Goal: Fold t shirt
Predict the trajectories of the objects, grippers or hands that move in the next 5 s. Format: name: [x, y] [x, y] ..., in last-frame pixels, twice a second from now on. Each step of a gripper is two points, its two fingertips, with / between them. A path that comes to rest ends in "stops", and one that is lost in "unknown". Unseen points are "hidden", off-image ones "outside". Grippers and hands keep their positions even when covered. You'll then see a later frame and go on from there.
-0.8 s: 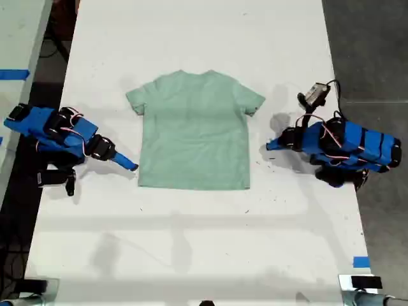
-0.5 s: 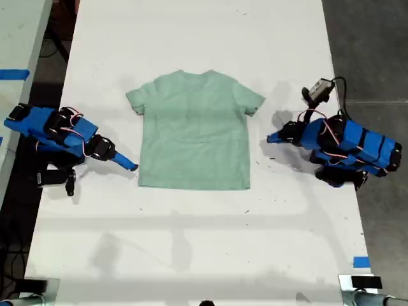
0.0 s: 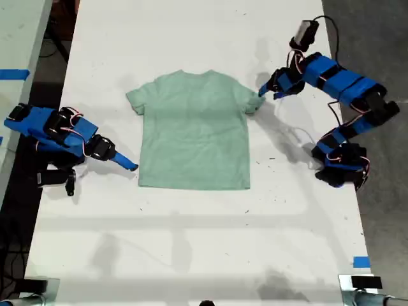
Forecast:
robot's left gripper: [133, 168]/[135, 169] [133, 168]/[135, 169] [133, 168]/[135, 169] [133, 168]/[135, 169] [133, 168]/[135, 169] [133, 168]/[135, 169] [134, 166]/[137, 166] [142, 155]/[142, 153] [147, 135]/[147, 135] stops
robot's right gripper: [273, 92]/[282, 96] [258, 93]/[260, 94] [197, 113]/[199, 113] [234, 108]/[235, 108] [259, 144]/[260, 144] [272, 148]/[273, 149] [272, 148]/[273, 149] [272, 149]/[273, 149] [272, 149]/[273, 149] [276, 143]/[277, 144] [275, 146]/[277, 146]

